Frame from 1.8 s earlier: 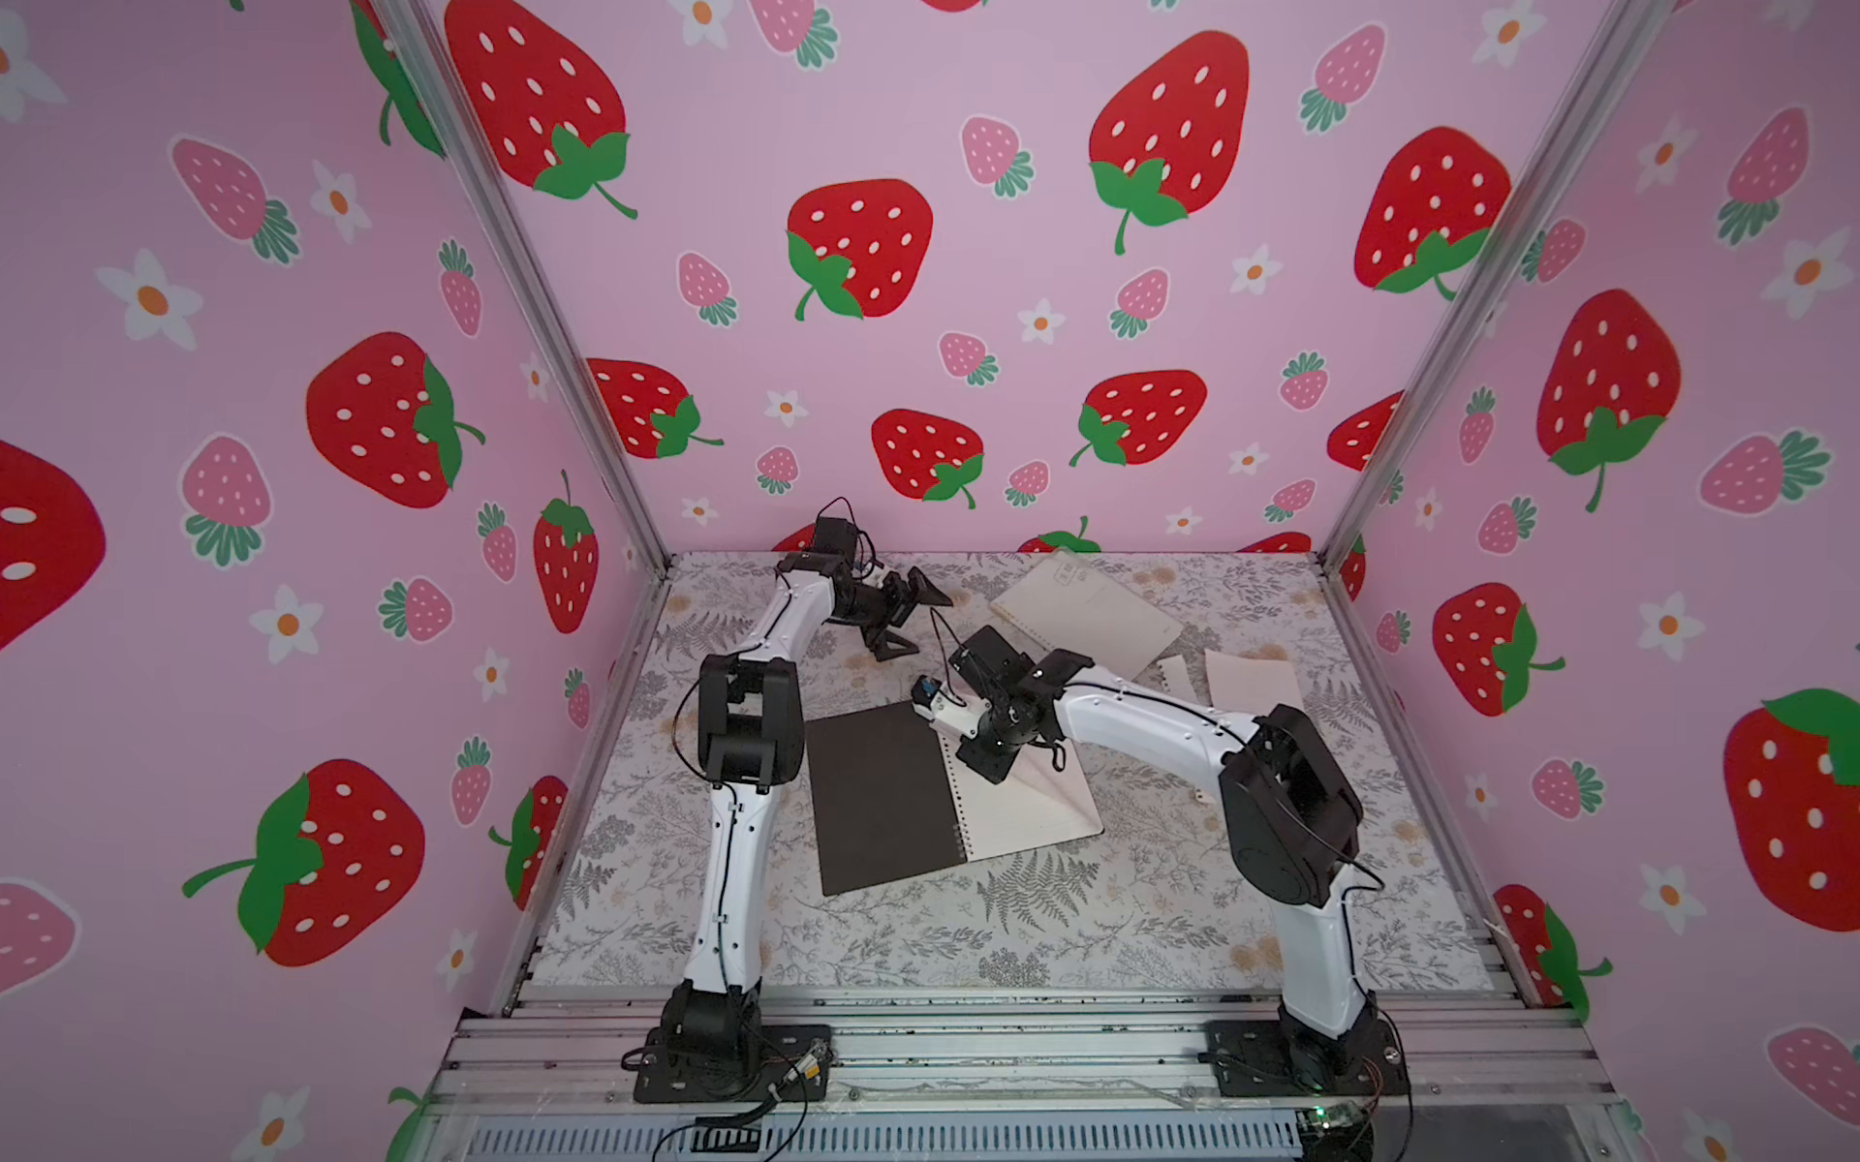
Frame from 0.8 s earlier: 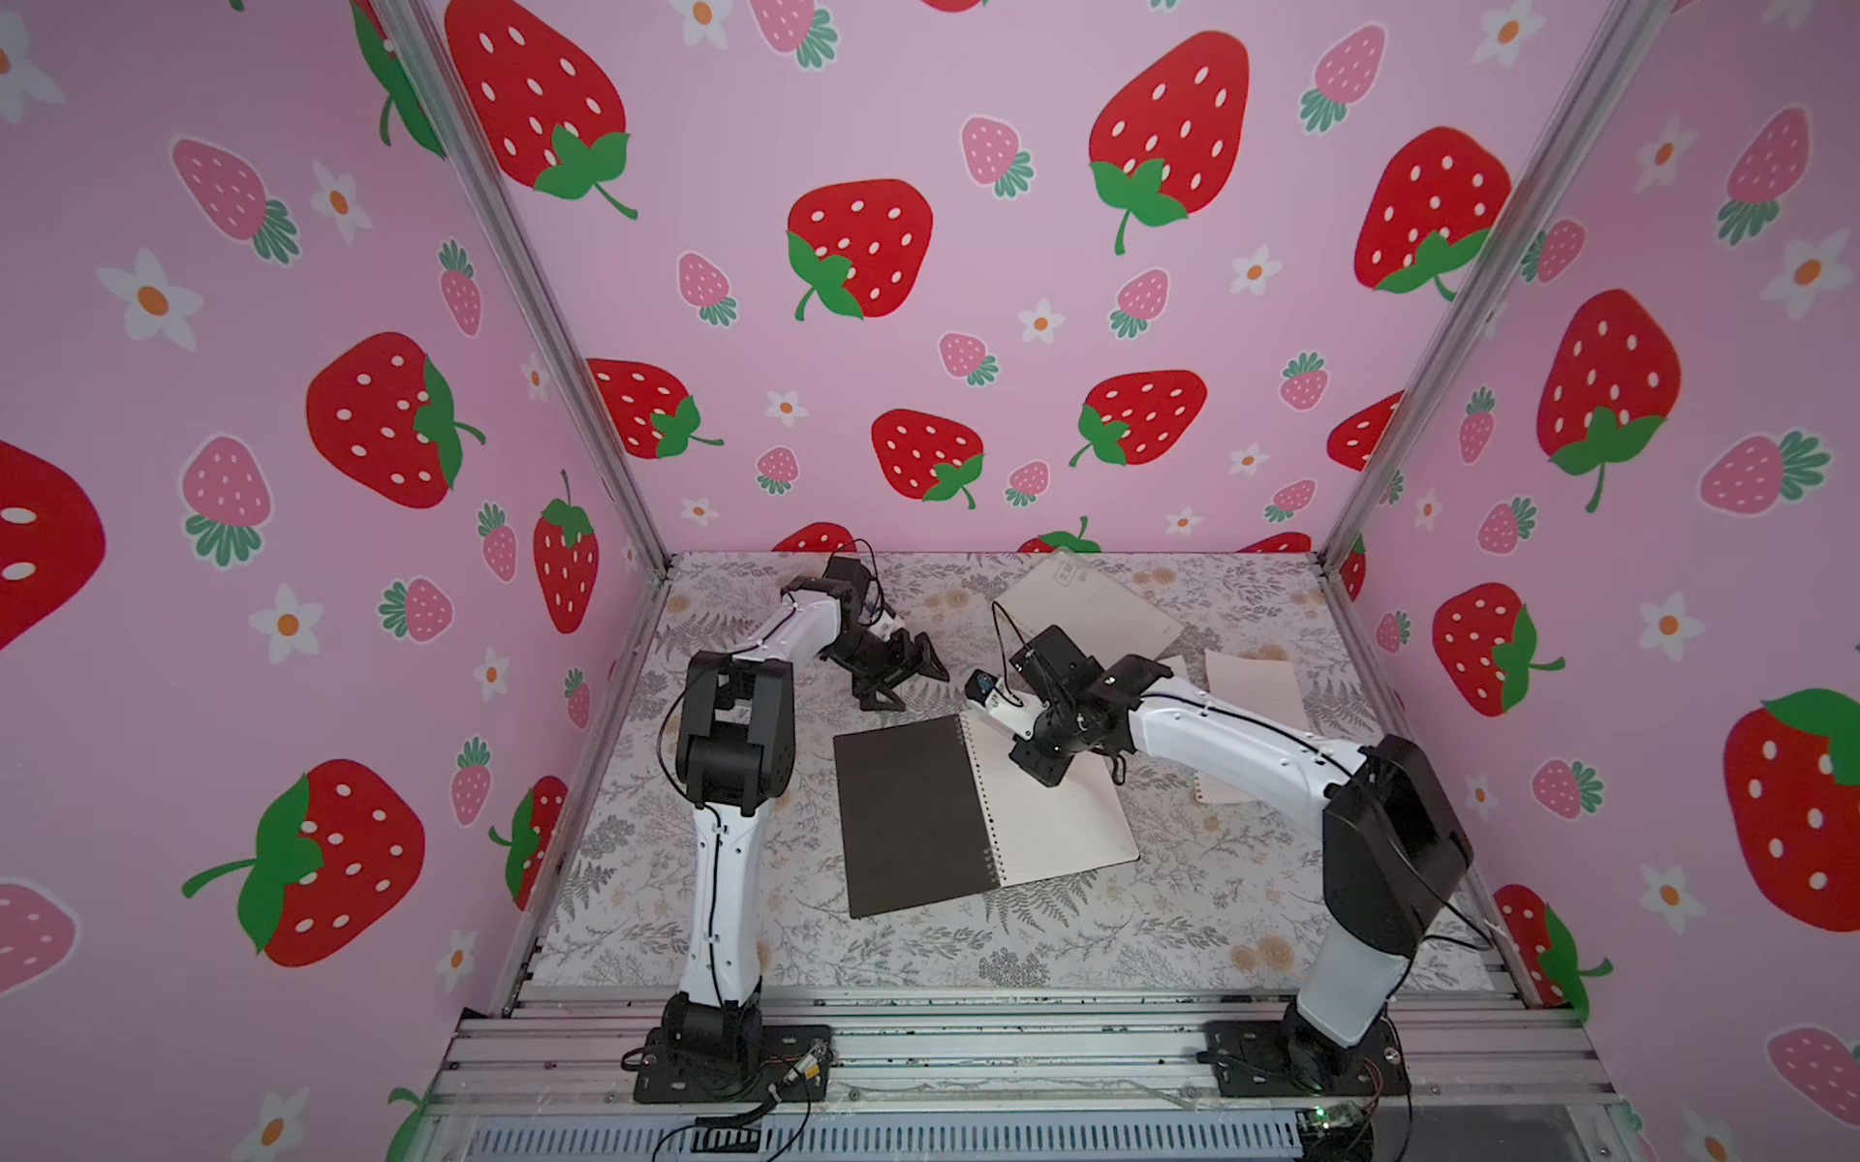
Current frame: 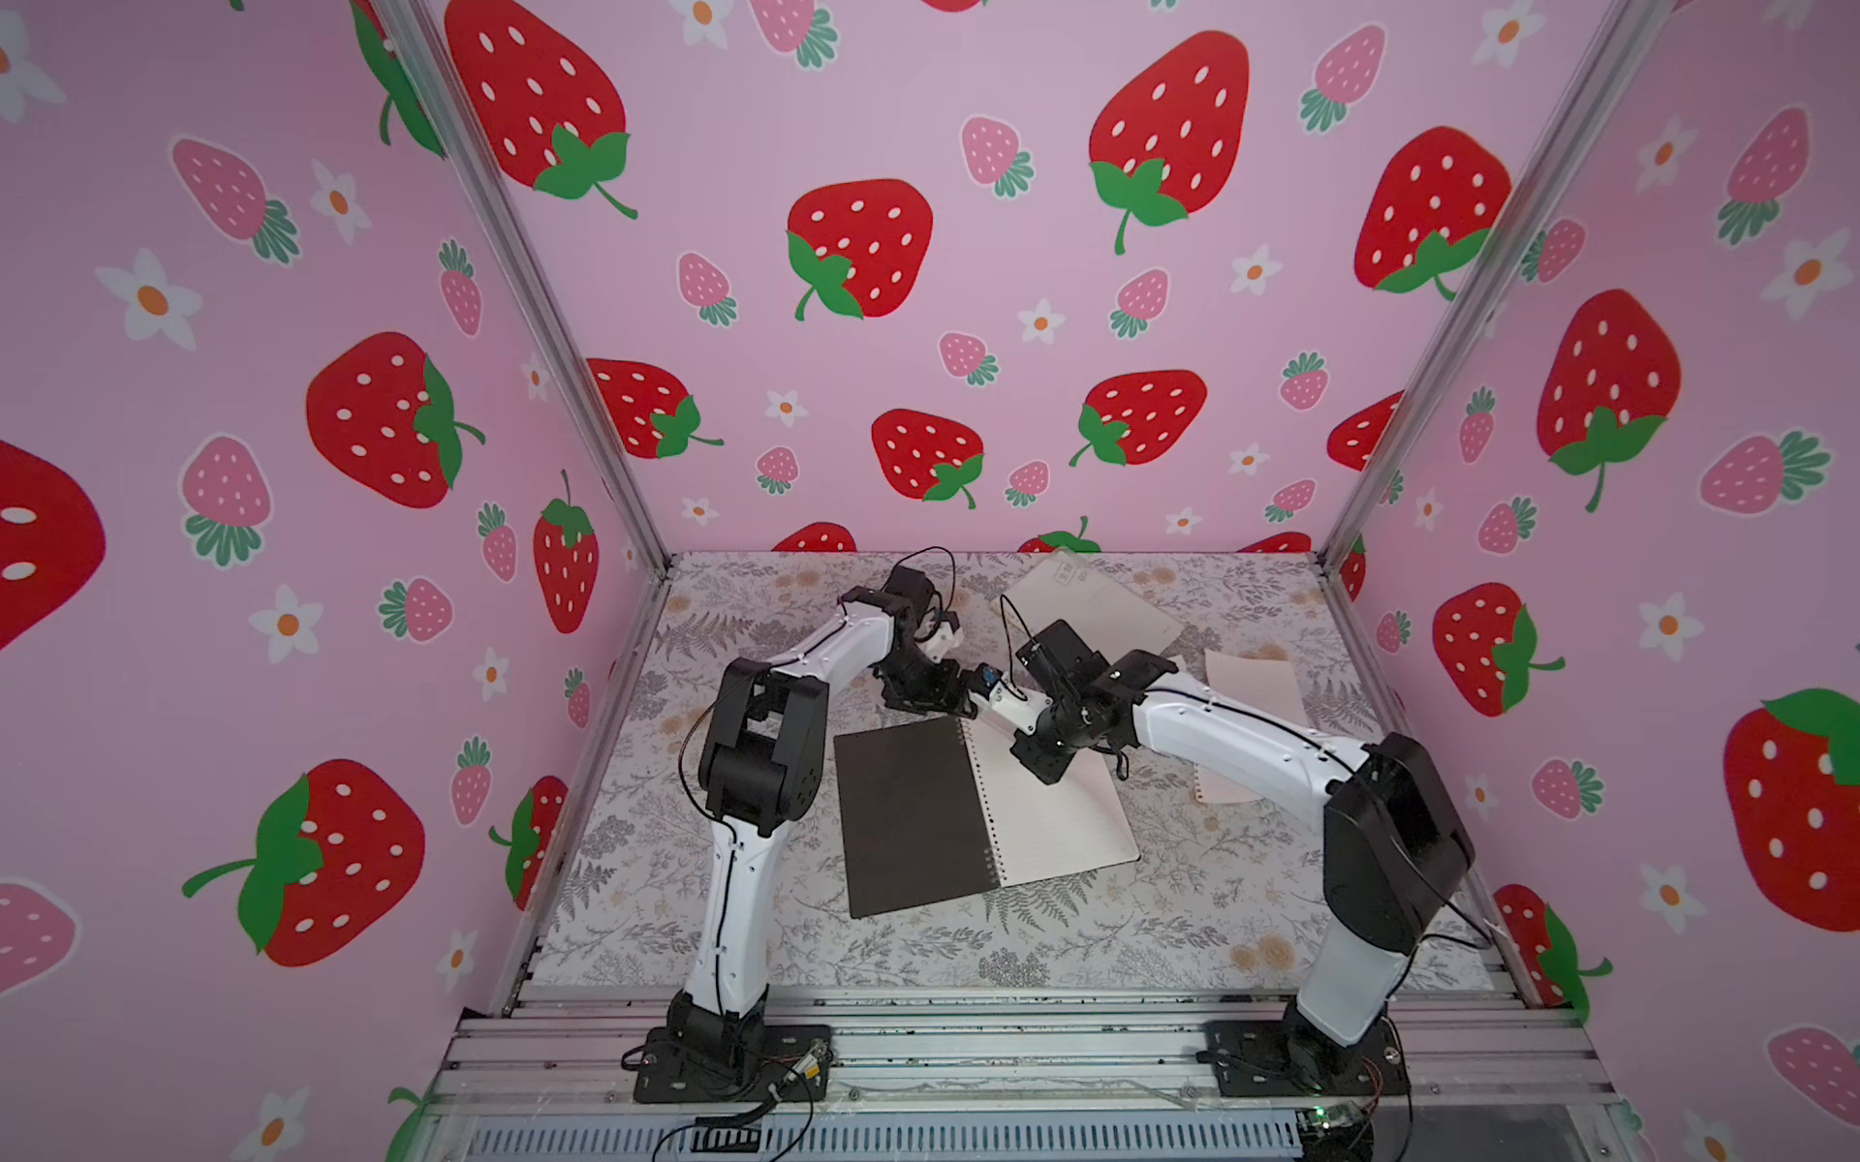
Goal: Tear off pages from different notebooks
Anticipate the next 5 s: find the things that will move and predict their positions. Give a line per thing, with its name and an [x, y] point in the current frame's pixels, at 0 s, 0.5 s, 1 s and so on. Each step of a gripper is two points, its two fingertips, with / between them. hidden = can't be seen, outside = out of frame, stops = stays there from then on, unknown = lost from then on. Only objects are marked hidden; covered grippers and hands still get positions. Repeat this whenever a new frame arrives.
dark-covered spiral notebook: [982, 802] [985, 819] [1037, 830] [1063, 829] [1063, 823] [1067, 805] [1064, 805] [1044, 814] [1029, 800] stops
white notebook page: [1049, 790] [1052, 799] [1075, 778] [1086, 765] [1087, 758] [1093, 749] [1096, 749] [1086, 771] stops
robot's left gripper: [929, 714]/[974, 716] [957, 729]/[990, 721] [965, 773]/[993, 758] [983, 787]/[986, 785] [983, 783]/[984, 783] [989, 744]/[990, 743] [991, 739]/[992, 738] [989, 727]/[1007, 718] [965, 733]/[992, 715] [957, 687]/[983, 665] [971, 714]/[990, 689]
robot's right gripper: [1030, 753]/[1030, 752] [1028, 746]/[1028, 745] [1039, 741]/[1039, 740] [1034, 739]/[1034, 738] [1032, 739]/[1033, 738] [1027, 721]/[1033, 714] [1049, 703]/[1057, 696] [1044, 723]/[1044, 723] stops

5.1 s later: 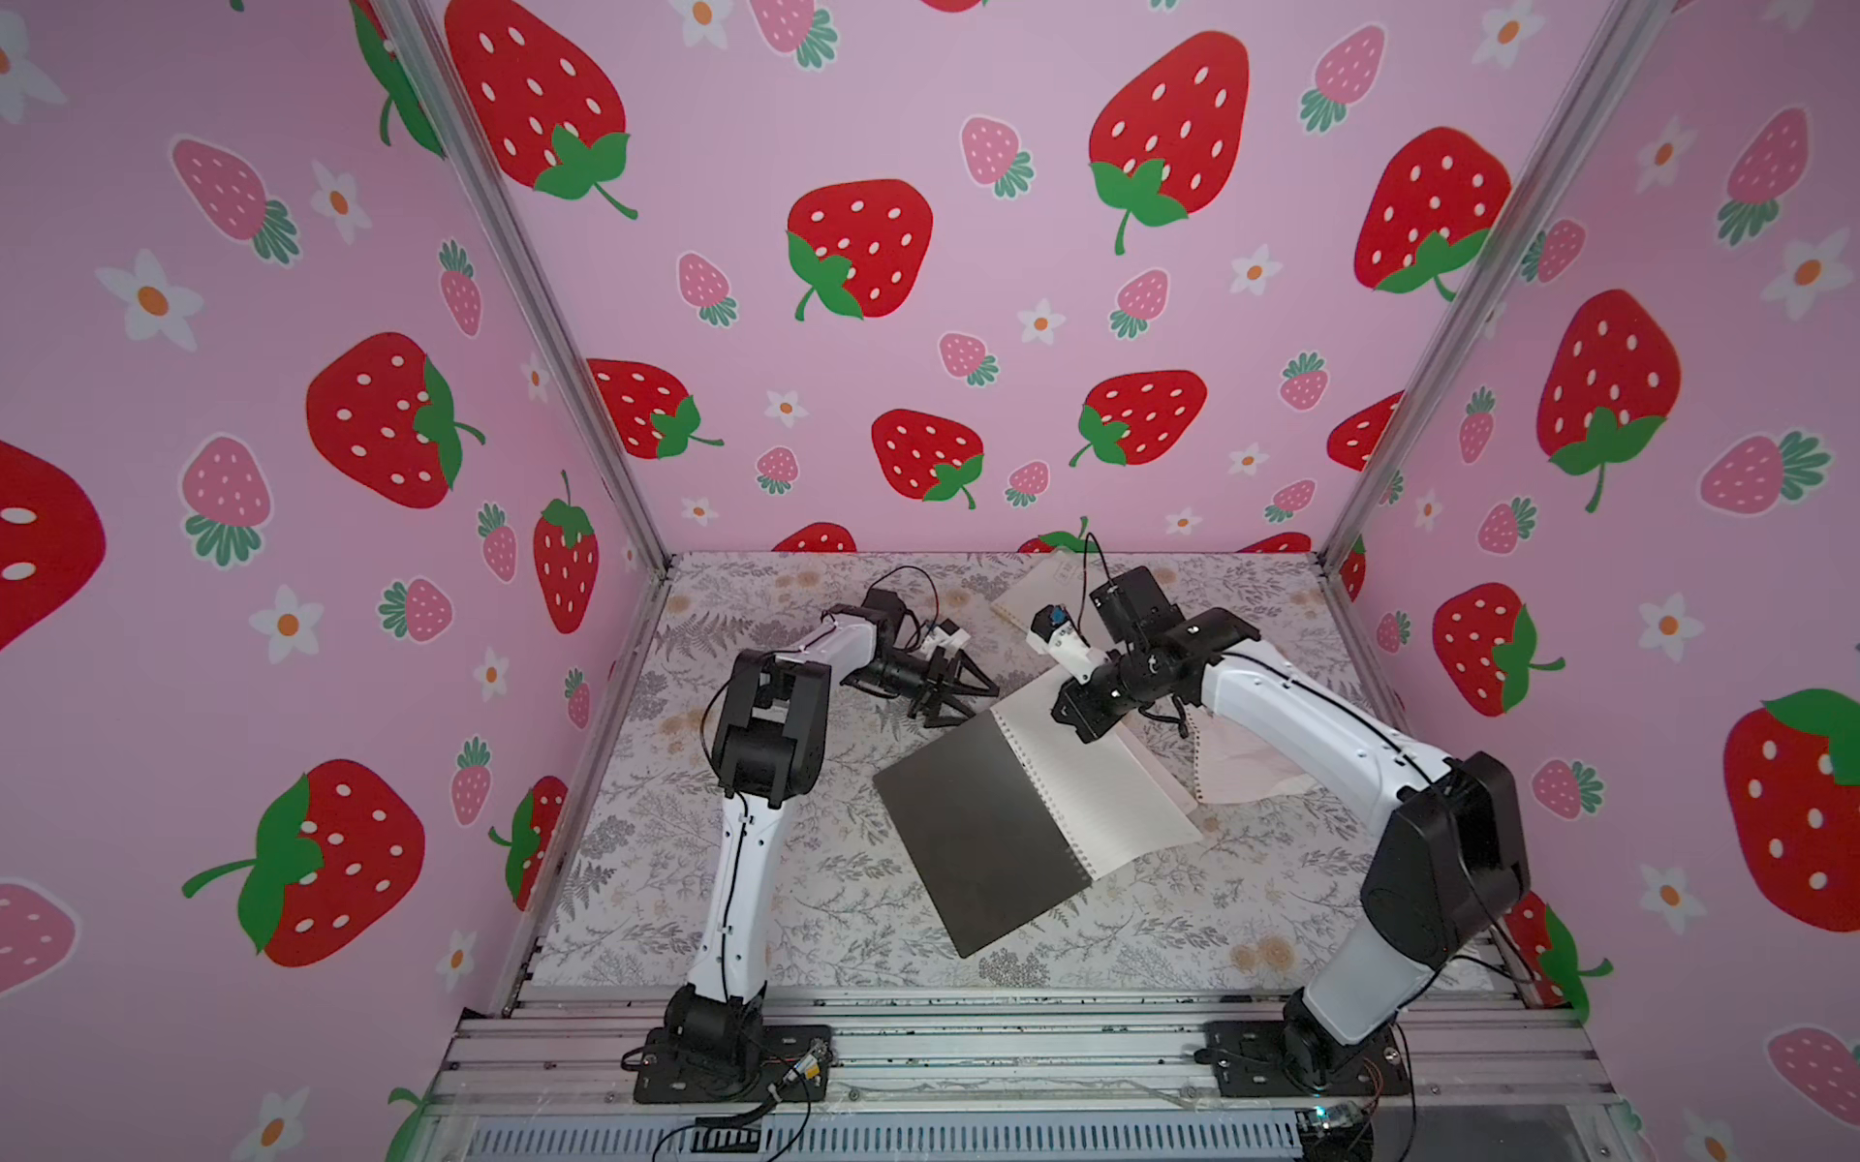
dark-covered spiral notebook: [1038, 799] [1038, 799] [1038, 805] [1041, 803] [1043, 799] [1029, 782] [1005, 754] [996, 731] [974, 731] [968, 759] [974, 778]
white notebook page: [1096, 767] [1096, 767] [1093, 770] [1096, 784] [1101, 791] [1079, 779] [1054, 763] [1093, 753] [1162, 750] [1182, 767] [1185, 780]
loose cream paper sheet: [1253, 726] [1253, 726] [1253, 726] [1253, 726] [1253, 726] [1253, 726] [1253, 727] [1253, 728] [1274, 739] [1319, 745] [1346, 747]
robot's left gripper: [980, 719]/[998, 692] [1008, 709]/[1019, 689] [1028, 723]/[1029, 721] [1027, 727]/[1029, 725] [1031, 719]/[1033, 716] [1014, 705]/[1016, 702] [980, 683]/[981, 681] [941, 676]/[942, 673] [938, 679]/[939, 676] [932, 692]/[934, 689] [942, 710]/[944, 707]
robot's right gripper: [1052, 717]/[1053, 717] [1053, 717]/[1054, 716] [1050, 716]/[1051, 715] [1028, 734]/[1028, 733] [1026, 781]/[1026, 780] [1047, 799]/[1047, 798] [1073, 821]/[1074, 820] [1155, 787]/[1156, 786] [1198, 806]/[1199, 806] [1175, 725]/[1177, 725] [1218, 748]/[1219, 748]

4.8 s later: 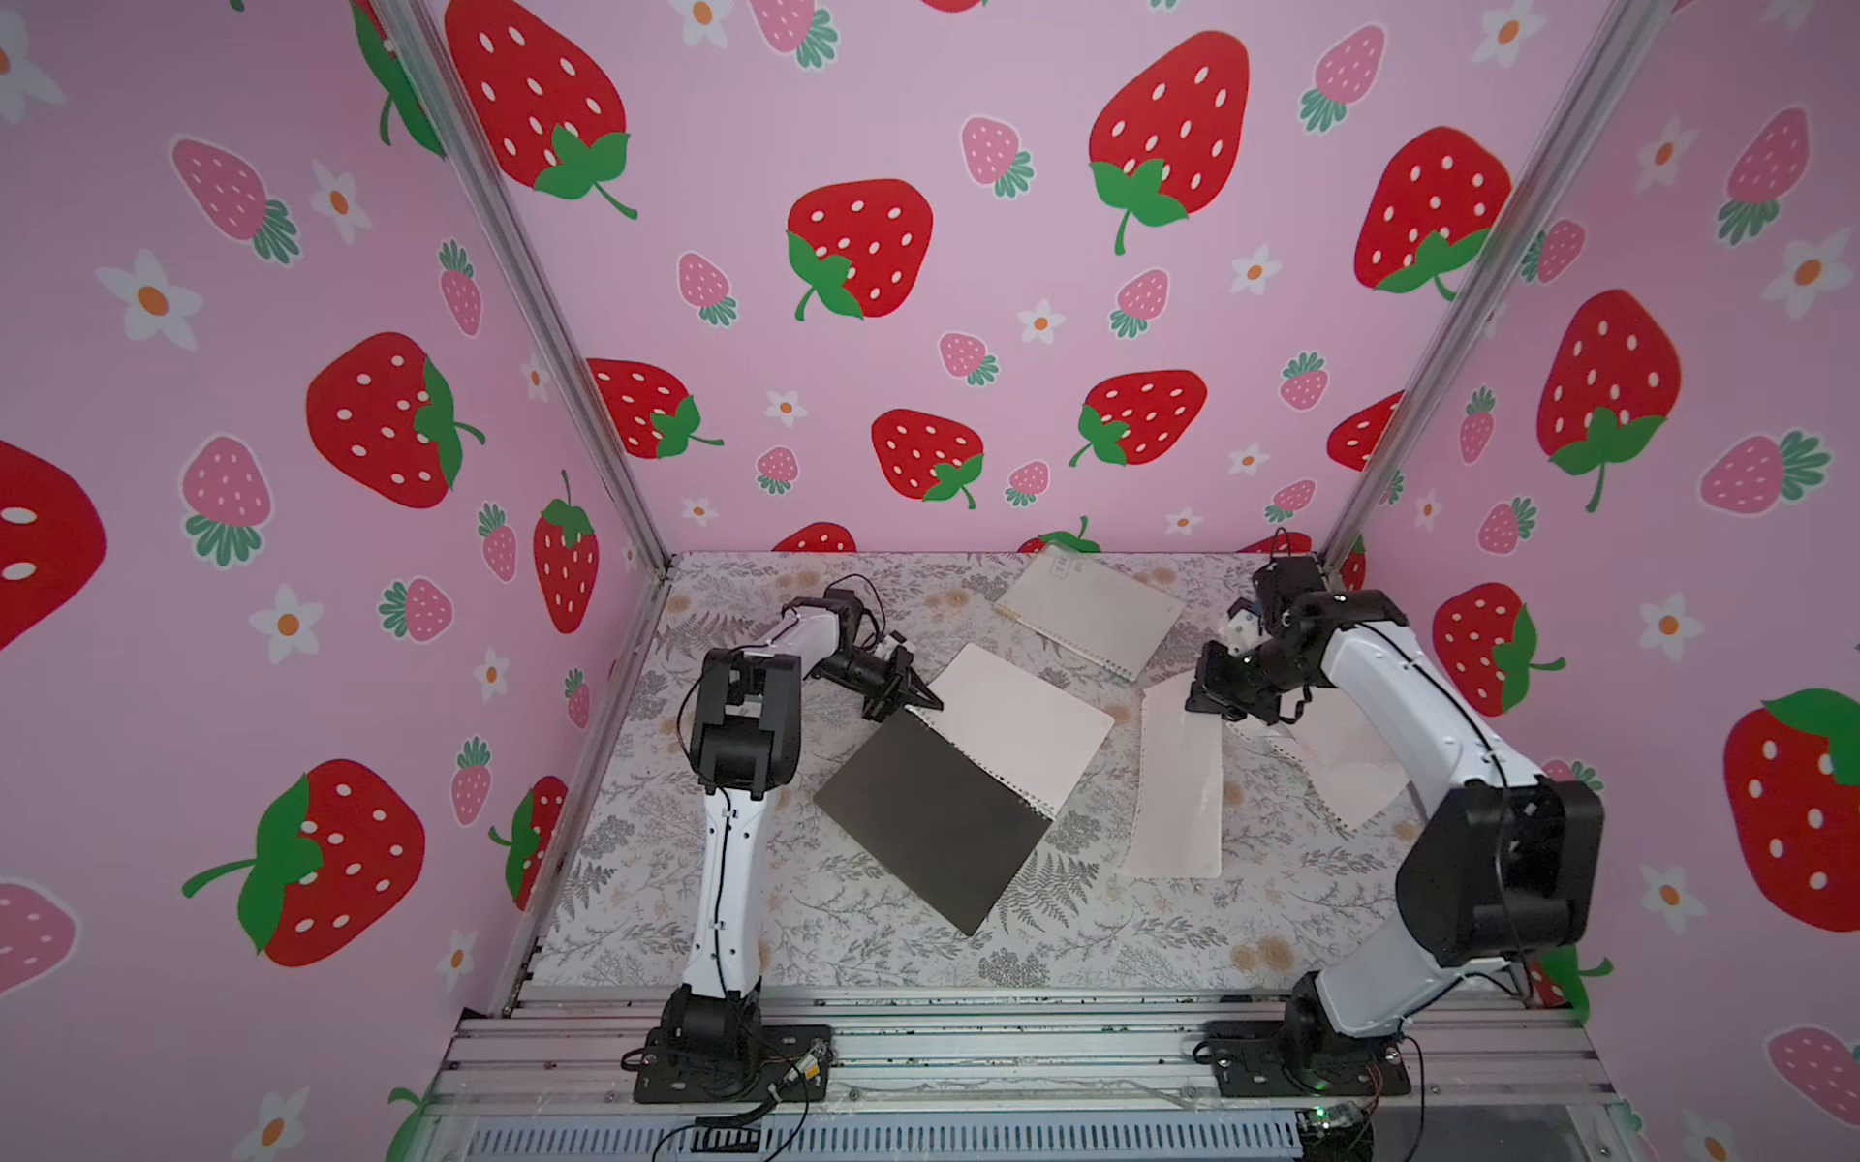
dark-covered spiral notebook: [971, 776] [978, 780] [965, 789] [947, 799] [928, 806] [921, 808] [921, 806] [919, 815] stops
white notebook page: [1180, 779] [1192, 781] [1198, 784] [1203, 787] [1189, 801] [1168, 834] stops
robot's left gripper: [940, 709]/[942, 707] [947, 712]/[949, 709] [954, 711]/[957, 709] [921, 724]/[924, 722] [901, 740]/[904, 739] [898, 740]/[901, 739] [909, 731]/[912, 730] [906, 760]/[919, 747] [905, 756]/[907, 754] [927, 736]/[929, 735] [939, 730]/[940, 730]
robot's right gripper: [1199, 716]/[1200, 716] [1188, 717]/[1219, 729] [1273, 664]/[1313, 682] [1284, 734]/[1317, 755] [1192, 738]/[1228, 757] [1075, 701]/[1080, 702] [1024, 790]/[1025, 790] [1025, 799]/[1025, 799] [1024, 792]/[1025, 792] [1030, 687]/[1058, 696] [997, 688]/[1010, 690]

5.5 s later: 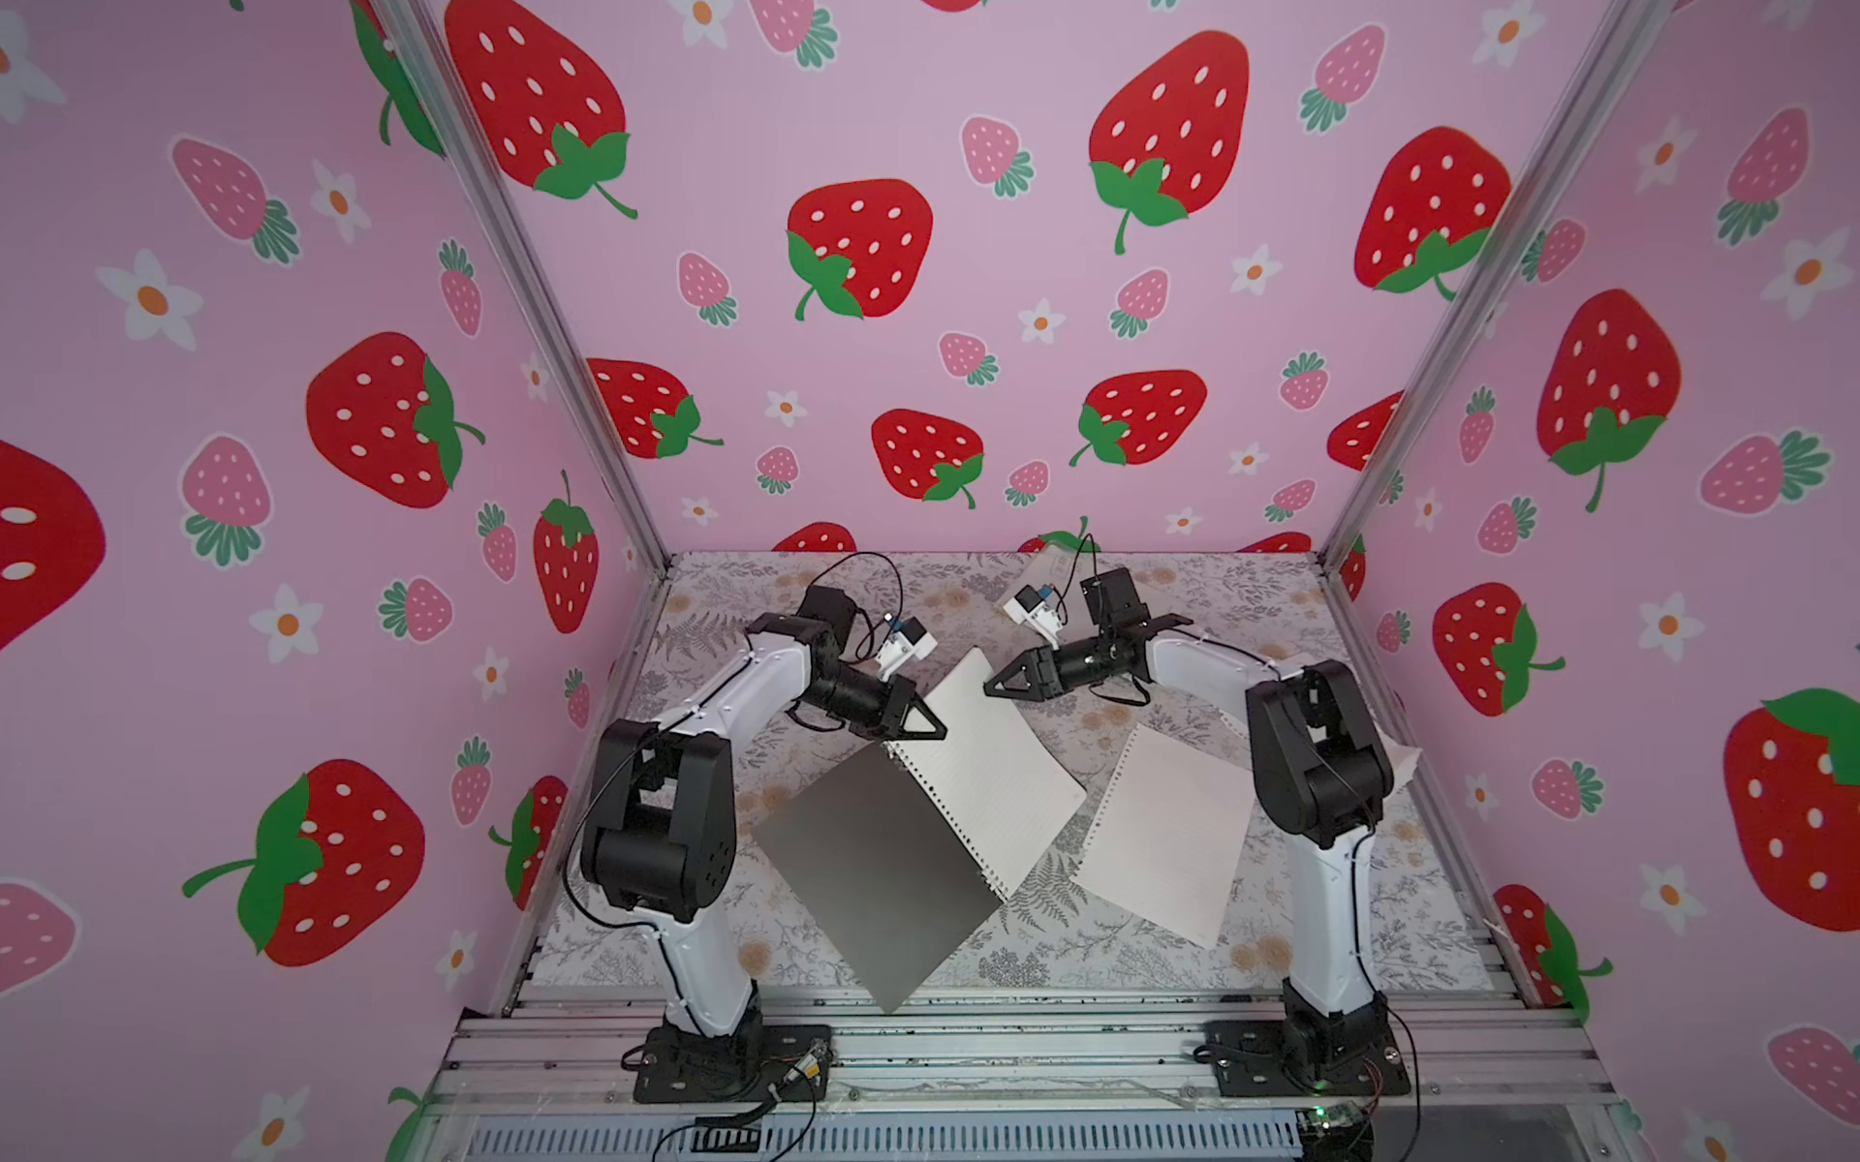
robot's right gripper: [984, 692]/[990, 691] [971, 709]/[978, 709] [991, 701]/[998, 700] [988, 705]/[984, 707] [1007, 695]/[1006, 695] [989, 700]/[990, 700] [973, 702]/[994, 701] [1015, 661]/[1016, 664] [991, 692]/[984, 693] stops

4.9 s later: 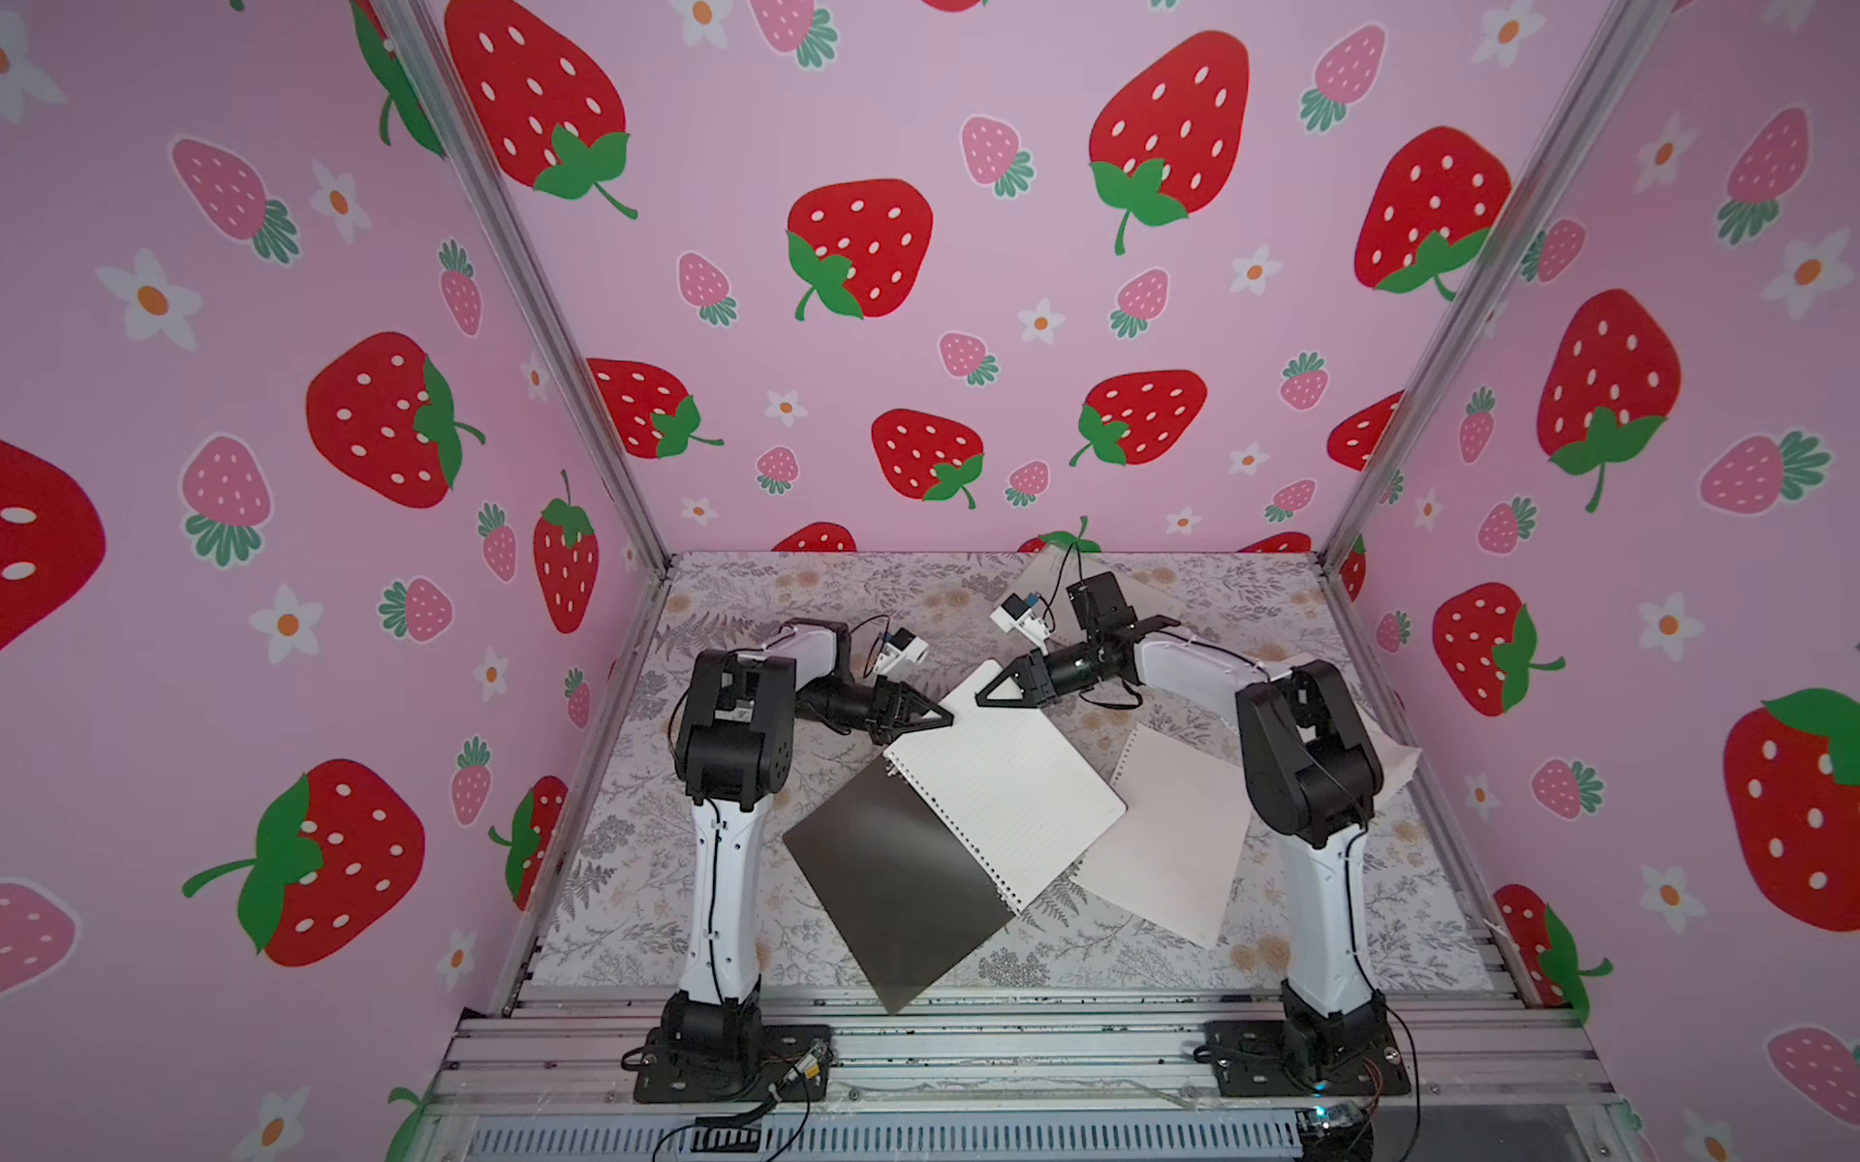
dark-covered spiral notebook: [950, 828] [971, 812] [995, 794] [1012, 780] [1019, 776] [1029, 780] [1028, 778] [1010, 774] [985, 776] [971, 785] [968, 802]
white notebook page: [1168, 834] [1168, 834] [1168, 834] [1167, 835] [1167, 835] [1176, 832] [1140, 858] [1115, 876] stops
robot's left gripper: [954, 730]/[953, 720] [953, 730]/[952, 721] [953, 733]/[952, 726] [951, 732]/[950, 729] [950, 762]/[951, 761] [957, 787]/[958, 787] [968, 761]/[969, 761] [960, 713]/[963, 712] [922, 692]/[946, 684] [849, 639]/[881, 638] [849, 648]/[880, 644]
robot's right gripper: [980, 699]/[980, 699] [1019, 678]/[1019, 678] [1045, 655]/[1045, 656] [1051, 653]/[1052, 653] [1053, 651]/[1053, 652] [1052, 659]/[1053, 659] [1013, 676]/[1015, 676] [997, 695]/[999, 695] [995, 700]/[1003, 702] [1005, 701]/[1016, 702] [1021, 664]/[1034, 660]

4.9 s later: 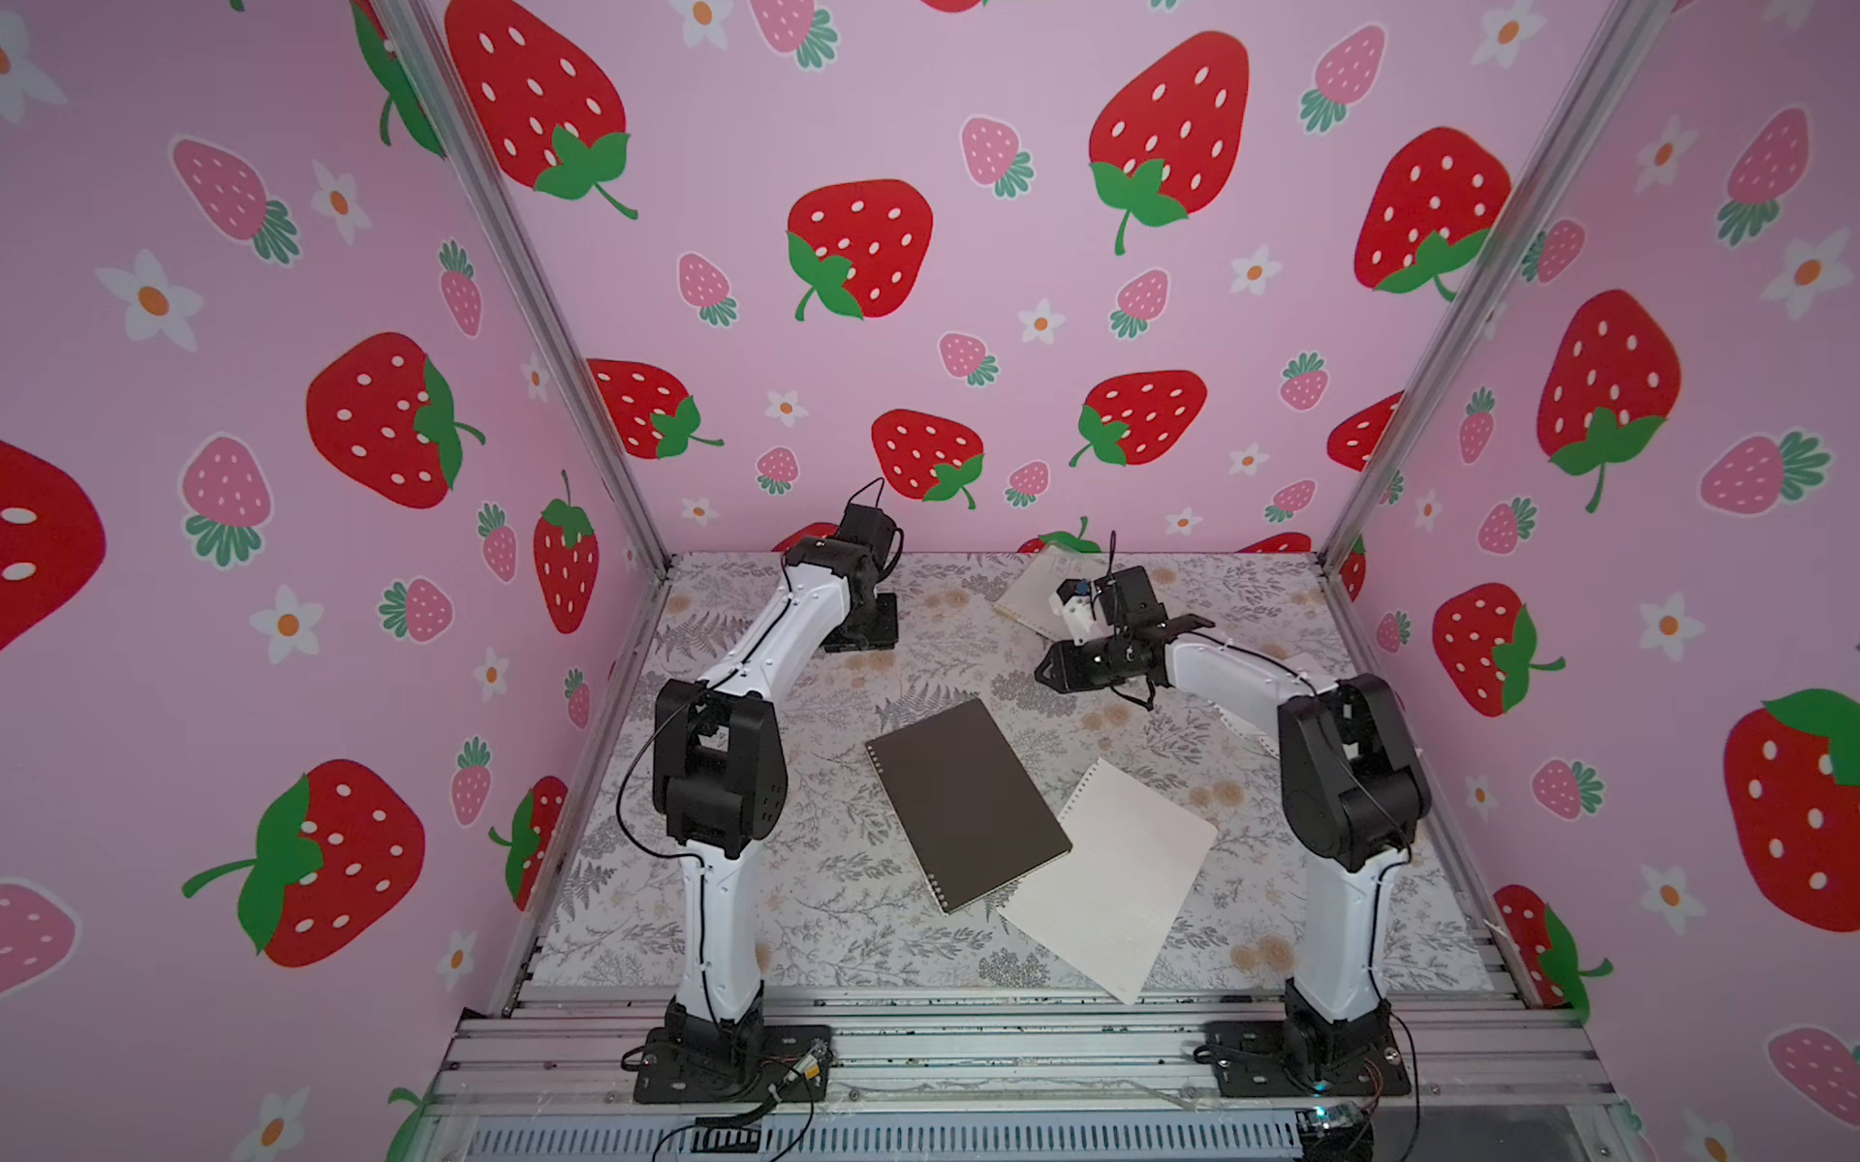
dark-covered spiral notebook: [968, 802] [968, 802] [963, 792] [951, 767] [942, 747] stops
white notebook page: [1110, 877] [1110, 877] [1110, 877] [1110, 877] [1110, 877] [1110, 877] [1110, 877] [1110, 877] [1112, 875] [1141, 838] [1122, 773]
robot's left gripper: [849, 644]/[880, 641] [825, 636]/[857, 628] [817, 649]/[851, 640] [813, 659]/[847, 650] [815, 661]/[850, 651] [827, 662]/[861, 650] [831, 671]/[866, 659] [859, 662]/[893, 651] [877, 647]/[912, 636] stops
robot's right gripper: [1030, 677]/[1043, 677] [969, 821]/[976, 809] [967, 810]/[973, 802] [957, 737]/[964, 733] [978, 721]/[986, 716] [979, 803]/[987, 797] [992, 723]/[1002, 719] [1072, 757]/[1084, 753] [1115, 829]/[1126, 826] [1136, 783]/[1147, 780] [1087, 731]/[1097, 729]

